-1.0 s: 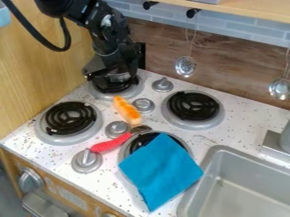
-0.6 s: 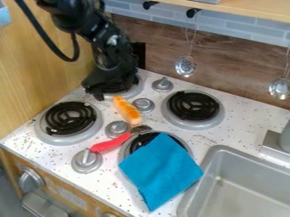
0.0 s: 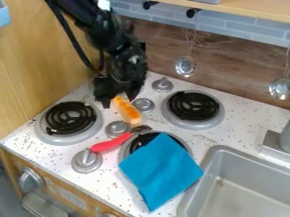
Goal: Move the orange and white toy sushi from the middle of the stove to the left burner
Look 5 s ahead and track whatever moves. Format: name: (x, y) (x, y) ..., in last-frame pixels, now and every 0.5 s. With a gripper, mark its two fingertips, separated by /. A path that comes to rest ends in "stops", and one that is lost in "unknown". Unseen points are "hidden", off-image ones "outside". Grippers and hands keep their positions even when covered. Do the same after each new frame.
orange and white toy sushi: (127, 111) (127, 111) (128, 111) (129, 110) (128, 111) (126, 100) (112, 105) (92, 113) (80, 115) stops
black robot gripper: (106, 108)/(131, 101) (117, 116)/(140, 110) (120, 116)/(141, 111) (123, 116)/(142, 111) (122, 116)/(140, 111) (117, 105)/(136, 100) (101, 109)/(124, 107) (81, 117)/(104, 115) (70, 118)/(92, 117) (70, 118)/(94, 117) (69, 118)/(97, 116)

